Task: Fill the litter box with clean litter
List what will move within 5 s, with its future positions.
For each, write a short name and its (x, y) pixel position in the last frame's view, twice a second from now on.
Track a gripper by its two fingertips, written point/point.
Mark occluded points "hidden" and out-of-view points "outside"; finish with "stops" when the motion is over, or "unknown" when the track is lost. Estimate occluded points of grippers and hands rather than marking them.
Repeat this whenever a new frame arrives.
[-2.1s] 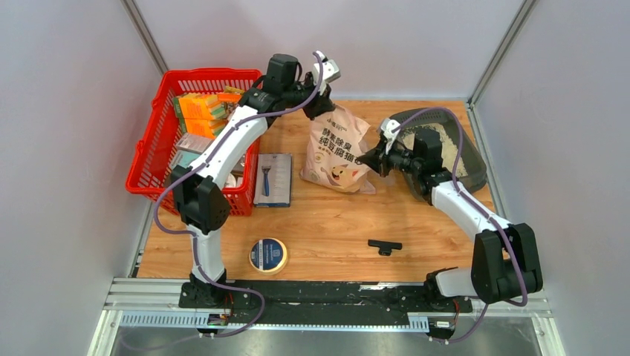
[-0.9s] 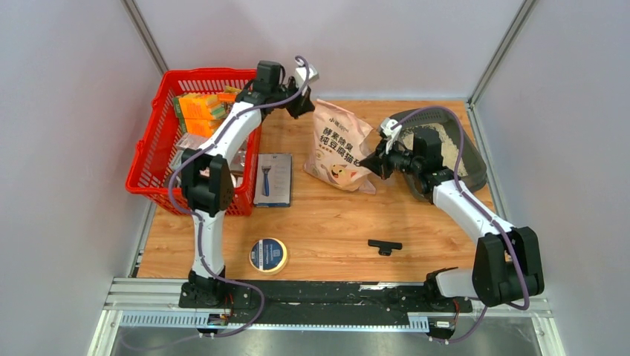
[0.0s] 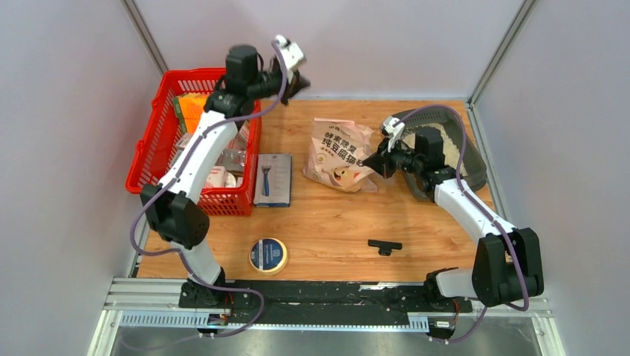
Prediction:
pink cat litter bag: (340, 155) (340, 155) (339, 157) (338, 160) (338, 162) (338, 162) (338, 162) (337, 163) stops
robot's left gripper: (309, 84)/(309, 84) (317, 90)/(321, 109) (331, 124)/(331, 134) (324, 139)/(324, 139) (322, 88)/(327, 105) (330, 91)/(330, 92) (350, 126)/(350, 126) (354, 140)/(354, 140) (360, 148)/(360, 148) (368, 142)/(368, 142) (372, 142)/(372, 142)

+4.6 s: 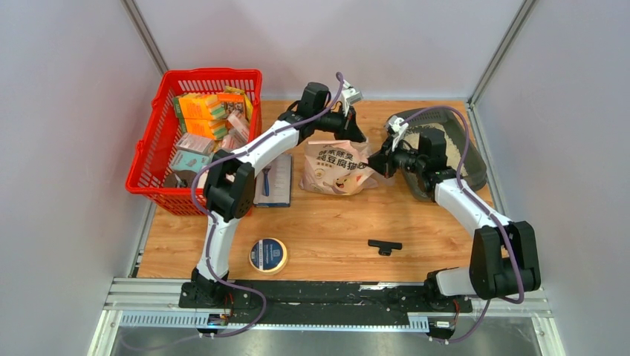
robot's left gripper: (368, 143)/(368, 143) (373, 140)/(373, 140) (373, 149)/(373, 149) (373, 150)/(373, 150) (371, 147)/(372, 148) (356, 114)/(359, 117) (359, 121)/(362, 123) (377, 133)/(378, 134) (375, 139)/(375, 140) (372, 146)/(372, 146) (367, 145)/(367, 145)
robot's right gripper: (362, 162)/(362, 162) (364, 160)/(364, 160) (366, 158)/(366, 158) (369, 163)/(373, 156) (370, 161)/(376, 152) (362, 163)/(367, 155) (361, 159)/(365, 154) (373, 160)/(380, 150) (372, 164)/(383, 145) (365, 164)/(374, 146) (361, 157)/(366, 142)

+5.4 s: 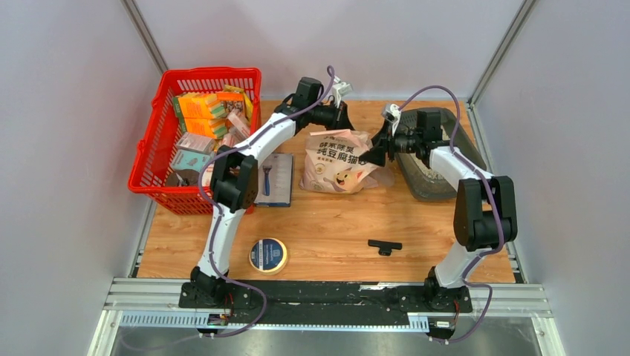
robot's left gripper: (358, 136)/(358, 136) (351, 138)/(351, 139) (308, 119)/(312, 124) (288, 136)/(293, 149) (316, 130)/(322, 143) (309, 127)/(319, 138) (327, 133)/(334, 144) (329, 152)/(329, 152) (326, 162)/(326, 162) (326, 164)/(326, 164) (312, 163)/(315, 163)
robot's right gripper: (359, 157)/(362, 148) (358, 154)/(359, 149) (358, 151)/(358, 151) (354, 148)/(354, 148) (351, 150)/(351, 149) (351, 153)/(351, 153) (352, 152)/(352, 152) (359, 156)/(359, 156) (362, 168)/(363, 168) stops

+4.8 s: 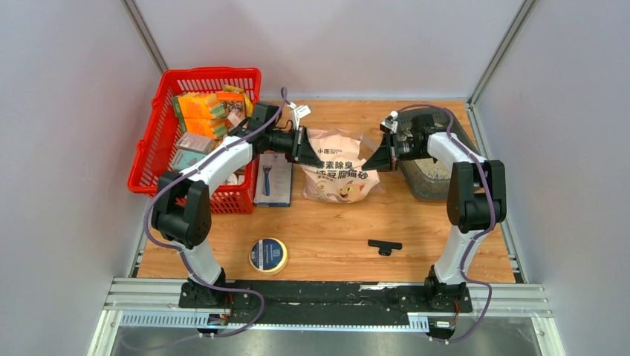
robot's left gripper: (321, 164)/(321, 164) (313, 161)/(316, 161) (316, 162)/(319, 162) (317, 158)/(319, 159) (317, 158)/(320, 159) (317, 159)/(320, 161) (317, 161)/(318, 162) (316, 160)/(317, 160) (316, 159)/(317, 159) (315, 156)/(318, 158) (320, 149)/(323, 150)
robot's right gripper: (363, 167)/(363, 167) (365, 166)/(364, 165) (365, 171)/(363, 166) (366, 161)/(367, 156) (375, 150)/(387, 145) (364, 176)/(374, 161) (355, 174)/(362, 161) (353, 176)/(357, 167) (357, 174)/(361, 168) (359, 173)/(360, 172) (357, 166)/(357, 166)

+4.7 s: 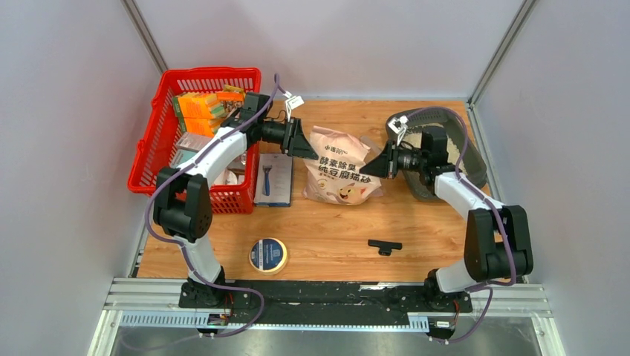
pink cat litter bag: (341, 166) (340, 166) (339, 168) (338, 168) (338, 168) (338, 171) (339, 174) (338, 177) stops
robot's left gripper: (315, 155)/(318, 157) (321, 144)/(323, 144) (315, 153)/(315, 153) (306, 158)/(311, 157) (308, 128)/(312, 143) (335, 163)/(331, 181) (332, 167)/(330, 175) (329, 171)/(329, 171) (329, 171)/(329, 171) (327, 169)/(327, 169) (324, 162)/(326, 172)
robot's right gripper: (359, 170)/(359, 170) (356, 164)/(356, 164) (356, 168)/(356, 168) (355, 163)/(355, 163) (354, 162)/(354, 162) (354, 162)/(354, 162) (353, 163)/(353, 163) (368, 135)/(370, 138) (355, 181)/(357, 161) (351, 174)/(352, 162) (355, 172)/(355, 170)

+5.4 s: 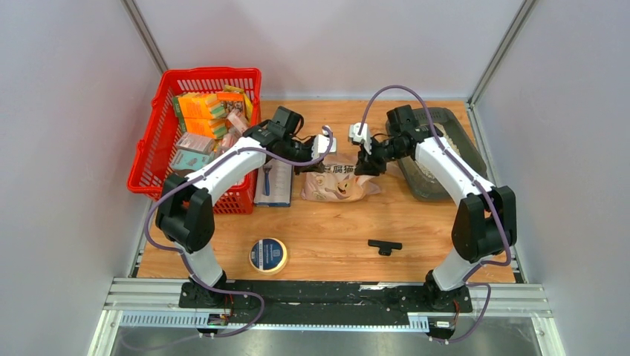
robot's left gripper: (322, 171)/(322, 171) (320, 174)/(320, 174) (316, 170)/(316, 173) (336, 158)/(338, 169) (337, 169)/(337, 169) (327, 172)/(327, 172) (326, 170)/(326, 170) (326, 170)/(326, 170) (325, 167)/(325, 167) stops
robot's right gripper: (356, 173)/(356, 169) (358, 176)/(358, 176) (355, 173)/(355, 173) (354, 171)/(354, 171) (354, 171)/(354, 171) (371, 171)/(371, 170) (355, 173)/(359, 155) (342, 168)/(342, 167) (382, 173)/(384, 166) (397, 254)/(394, 233) (390, 252)/(386, 238)

